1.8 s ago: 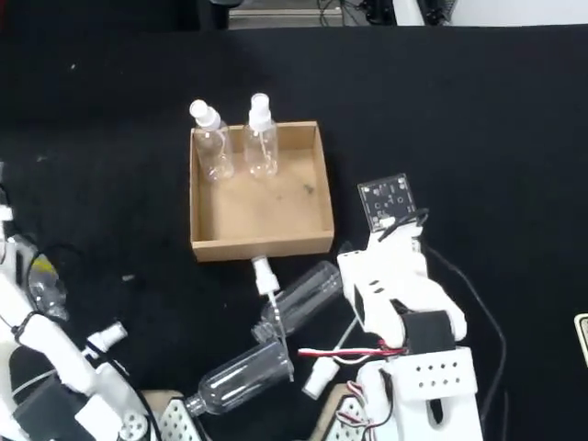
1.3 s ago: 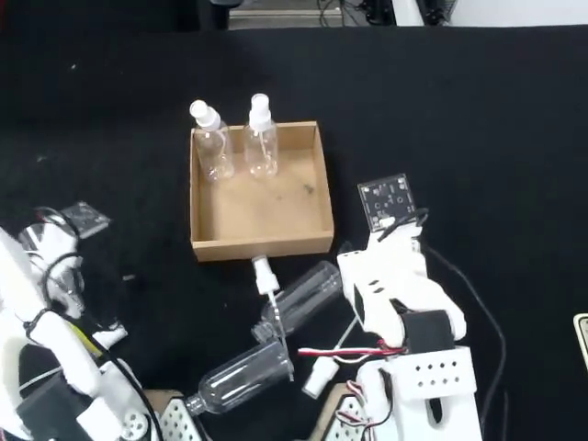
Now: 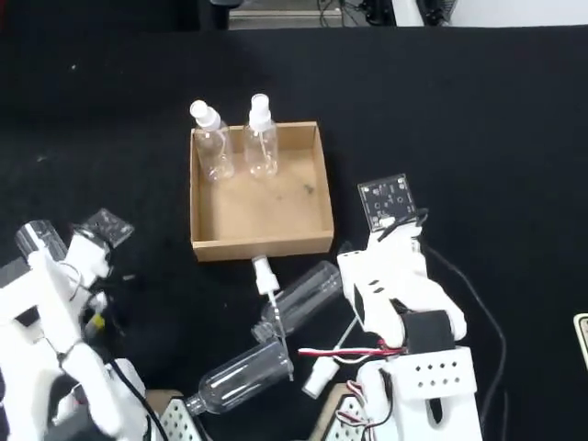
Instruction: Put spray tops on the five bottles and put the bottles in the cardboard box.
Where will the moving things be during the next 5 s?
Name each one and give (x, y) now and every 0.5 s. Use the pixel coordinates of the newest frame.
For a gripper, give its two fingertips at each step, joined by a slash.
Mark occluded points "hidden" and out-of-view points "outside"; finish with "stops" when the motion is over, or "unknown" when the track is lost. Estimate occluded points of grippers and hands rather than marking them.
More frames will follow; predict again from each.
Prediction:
white spray top with tube: (84, 314) (152, 296) (129, 280) (81, 276) (82, 278) (79, 279) (75, 280) (75, 280) (75, 280) (79, 278) (87, 271)
clear plastic bottle: (242, 379) (242, 379) (242, 379) (242, 379) (242, 379) (242, 379) (242, 379) (242, 379) (242, 379) (240, 375) (236, 367)
left gripper: (87, 308)/(101, 323) (156, 289)/(172, 306) (132, 274)/(151, 284) (81, 275)/(99, 280) (82, 276)/(101, 283) (79, 278)/(97, 285) (75, 280)/(93, 287) (75, 280)/(93, 287) (74, 280)/(92, 287) (78, 276)/(96, 282) (86, 266)/(106, 271)
right gripper: (346, 243)/(366, 241) (379, 244)/(400, 243) (379, 243)/(399, 243) (336, 266)/(356, 253) (320, 301)/(318, 272) (314, 314)/(300, 279) (311, 320)/(290, 282) (310, 319)/(288, 278) (308, 319)/(286, 283) (301, 309)/(289, 282) (287, 285)/(301, 260)

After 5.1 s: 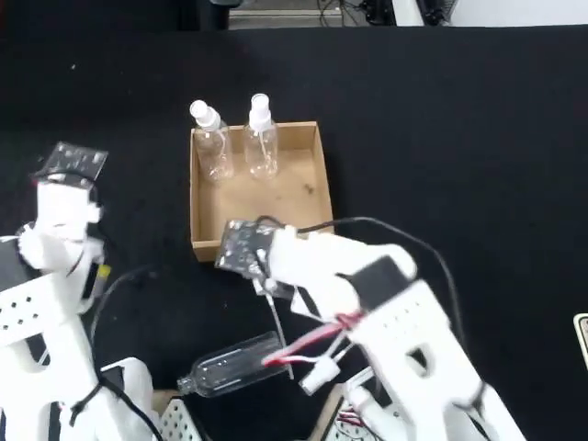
white spray top with tube: (88, 270) (149, 188) (223, 125) (289, 74) (321, 75) (317, 77) (329, 121) (322, 159) (357, 152) (405, 135) (453, 118)
clear plastic bottle: hidden (297, 209) (311, 204) (322, 200) (322, 200) (322, 200) (324, 200) (323, 200) (359, 189) (405, 175) (451, 161)
left gripper: (88, 264)/(107, 269) (147, 166)/(173, 167) (214, 98)/(250, 104) (275, 45)/(318, 55) (308, 47)/(350, 57) (306, 49)/(345, 58) (322, 100)/(356, 109) (299, 134)/(347, 150) (261, 156)/(304, 171) (222, 177)/(253, 187) (182, 198)/(202, 204)
right gripper: (285, 280)/(303, 255) (280, 220)/(318, 201) (288, 207)/(334, 193) (295, 196)/(347, 186) (295, 196)/(347, 186) (295, 196)/(347, 186) (295, 196)/(347, 186) (295, 196)/(347, 186) (332, 183)/(384, 177) (379, 168)/(429, 164) (425, 153)/(474, 152)

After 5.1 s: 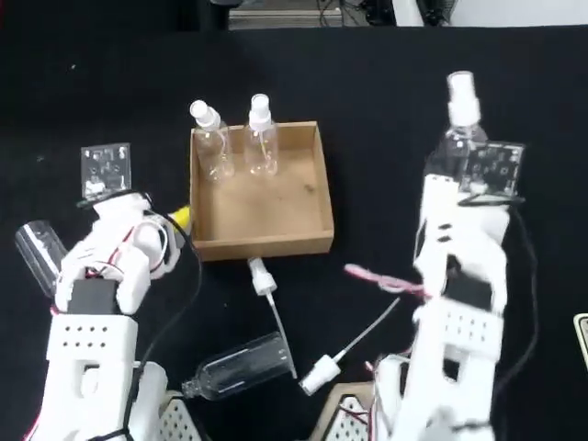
white spray top with tube: (462, 115) (489, 134) (498, 138) (508, 142) (509, 141) (511, 140) (515, 145) (519, 152) (526, 157) (536, 161) (542, 163)
clear plastic bottle: (460, 158) (485, 172) (492, 173) (498, 175) (499, 173) (500, 171) (505, 175) (510, 180) (516, 183) (523, 185) (527, 186)
left gripper: (175, 202)/(192, 208) (178, 212)/(194, 218) (178, 212)/(193, 217) (177, 211)/(193, 217) (167, 200)/(182, 204) (156, 189)/(172, 191) (149, 192)/(164, 194) (143, 198)/(158, 200) (139, 202)/(153, 204) stops
right gripper: (435, 150)/(483, 150) (461, 164)/(505, 168) (467, 164)/(511, 171) (473, 163)/(517, 175) (475, 160)/(519, 173) (476, 158)/(520, 171) (481, 159)/(525, 175) (486, 162)/(530, 179) (492, 164)/(541, 185) (498, 164)/(558, 193) (507, 158)/(573, 192)

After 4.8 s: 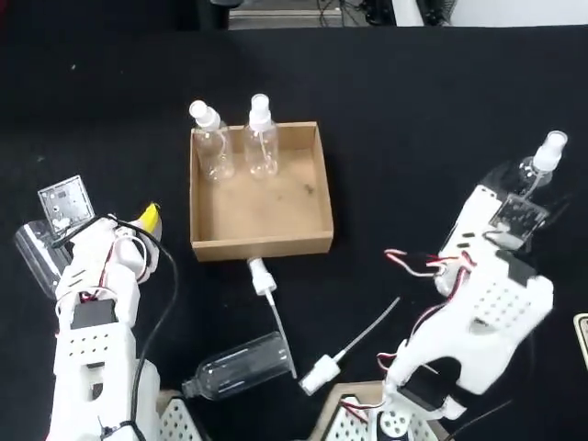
white spray top with tube: (542, 163) (542, 163) (542, 163) (531, 150) (518, 135) (407, 117) (316, 102) (308, 105) (305, 113) (303, 123) (300, 124)
clear plastic bottle: (527, 186) (527, 186) (527, 186) (518, 175) (507, 162) (403, 146) (317, 134) (308, 132) (303, 139) (302, 147) (300, 149)
right gripper: (503, 164)/(568, 198) (515, 148)/(580, 182) (511, 148)/(572, 181) (499, 142)/(553, 168) (486, 134)/(532, 151) (377, 120)/(425, 124) (288, 109)/(337, 102) (281, 107)/(327, 99) (278, 114)/(323, 107) (277, 124)/(321, 118) (277, 127)/(320, 120)

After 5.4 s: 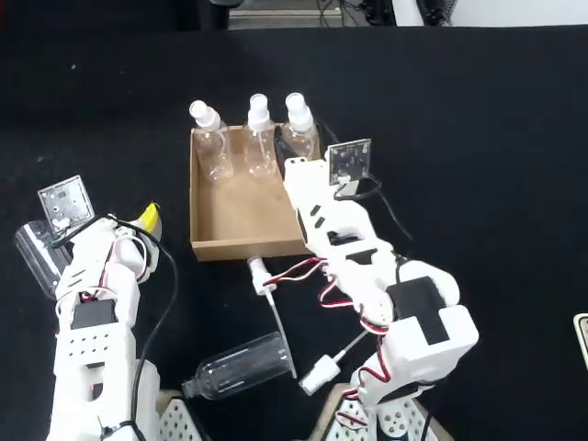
white spray top with tube: (300, 124) (306, 129) (308, 130) (306, 122) (306, 122) (318, 120) (311, 123) (305, 127) (303, 131) stops
right gripper: (277, 127)/(320, 120) (282, 130)/(324, 124) (284, 130)/(326, 125) (282, 121)/(323, 116) (282, 121)/(323, 116) (288, 121)/(334, 117) (284, 121)/(327, 117) (280, 123)/(320, 114) (279, 128)/(315, 114) stops

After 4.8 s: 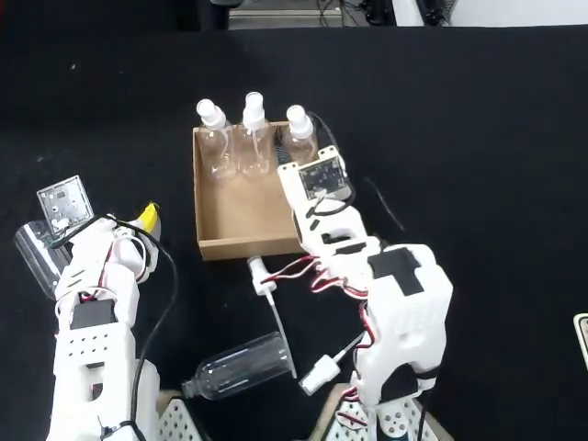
white spray top with tube: (300, 132) (303, 132) (309, 130) (307, 124) stops
left gripper: (139, 202)/(153, 204) (139, 202)/(153, 204) (139, 202)/(153, 204) (139, 202)/(153, 204) (139, 202)/(153, 204) (139, 202)/(153, 204) (139, 202)/(153, 204) (139, 202)/(153, 204) (121, 205)/(136, 204) (110, 206)/(125, 204) (99, 208)/(113, 205)
right gripper: (277, 130)/(311, 112) (277, 131)/(314, 112) (280, 140)/(331, 119) (281, 142)/(335, 121) (281, 134)/(336, 113) (280, 141)/(334, 118) (288, 160)/(342, 140) (308, 209)/(362, 189) (278, 308)/(299, 262) (279, 328)/(284, 286) (280, 349)/(270, 310)

